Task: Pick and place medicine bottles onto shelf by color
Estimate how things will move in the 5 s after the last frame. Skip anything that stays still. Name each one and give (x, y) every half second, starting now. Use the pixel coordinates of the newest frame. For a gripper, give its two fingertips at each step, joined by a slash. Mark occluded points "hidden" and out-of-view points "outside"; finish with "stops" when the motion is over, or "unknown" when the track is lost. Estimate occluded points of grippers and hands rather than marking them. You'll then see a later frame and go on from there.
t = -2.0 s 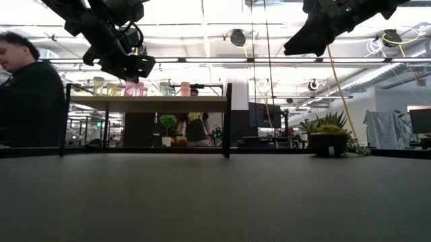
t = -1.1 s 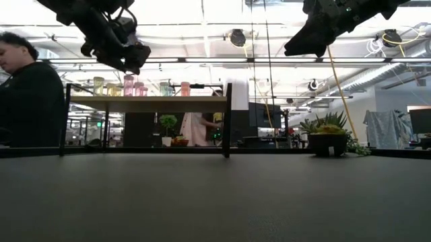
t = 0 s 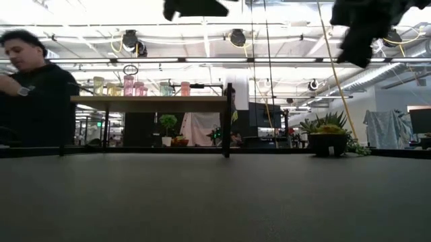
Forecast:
right gripper: (338, 62)/(364, 67) (371, 66)/(389, 65) outside outside outside outside outside outside outside outside outside

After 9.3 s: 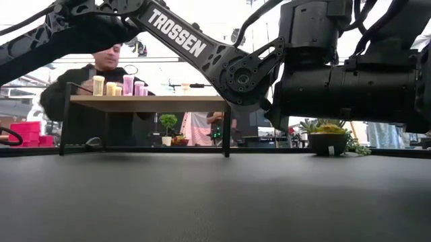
blue medicine bottle: hidden hidden hidden hidden (380, 61) (298, 54) (224, 60) (157, 70) (156, 85) (160, 88) (158, 88)
left gripper: outside outside outside outside (390, 38)/(397, 31) (302, 34)/(309, 28) (224, 46)/(232, 42) (154, 63)/(162, 61) (152, 78)/(161, 77) (158, 81)/(166, 80) (154, 81)/(166, 80)

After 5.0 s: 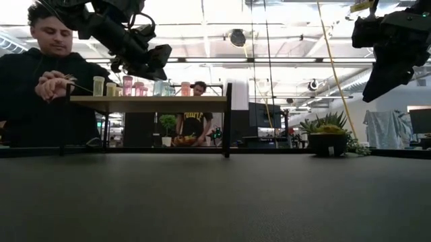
left gripper: (154, 81)/(166, 80) (154, 71)/(166, 69) (169, 28)/(179, 20) (204, 7)/(214, 5) outside outside outside outside outside outside (350, 96)/(368, 85)
right gripper: (362, 97)/(366, 102) (362, 97)/(366, 102) (353, 92)/(357, 96) (355, 95)/(360, 99) (377, 100)/(382, 104) (399, 107)/(405, 111) outside outside outside outside outside

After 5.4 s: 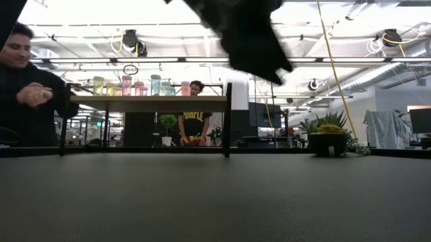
salmon pink medicine bottle: hidden hidden hidden (328, 53) (233, 44) (193, 57) (187, 77) (184, 86) stops
left gripper: (281, 85)/(292, 71) (237, 85)/(249, 72) (203, 85)/(214, 74) (146, 100)/(157, 90) (127, 107)/(136, 101) (122, 110)/(127, 106) (121, 112)/(127, 107) (122, 112)/(128, 106) (123, 112)/(129, 106) (123, 112)/(129, 106) (125, 110)/(131, 102)
right gripper: outside outside outside (315, 32)/(335, 37) (230, 30)/(240, 37) (191, 45)/(199, 52) (184, 66)/(191, 71) (181, 75)/(188, 80) (179, 75)/(186, 80) (180, 76)/(187, 80) (182, 71)/(189, 75)

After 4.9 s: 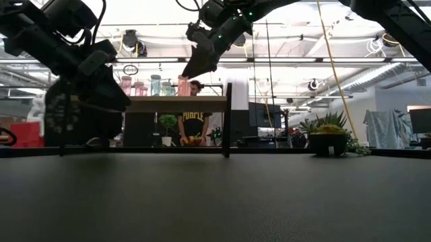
left gripper: (124, 111)/(131, 104) (129, 106)/(134, 95) (138, 56)/(141, 52) (132, 41)/(135, 38) (125, 27)/(128, 24) (110, 59)/(113, 56) (114, 79)/(117, 76) (111, 89)/(114, 86) (105, 100)/(108, 97) (102, 106)/(105, 101) (102, 106)/(105, 102)
right gripper: (181, 75)/(189, 79) (186, 52)/(191, 58) (213, 1)/(214, 9) (257, 1)/(260, 6) (302, 1)/(305, 3) (322, 20)/(324, 24) (328, 31)/(330, 35) (330, 36)/(332, 40) (331, 45)/(333, 49) (331, 52)/(333, 57) (331, 54)/(333, 59)

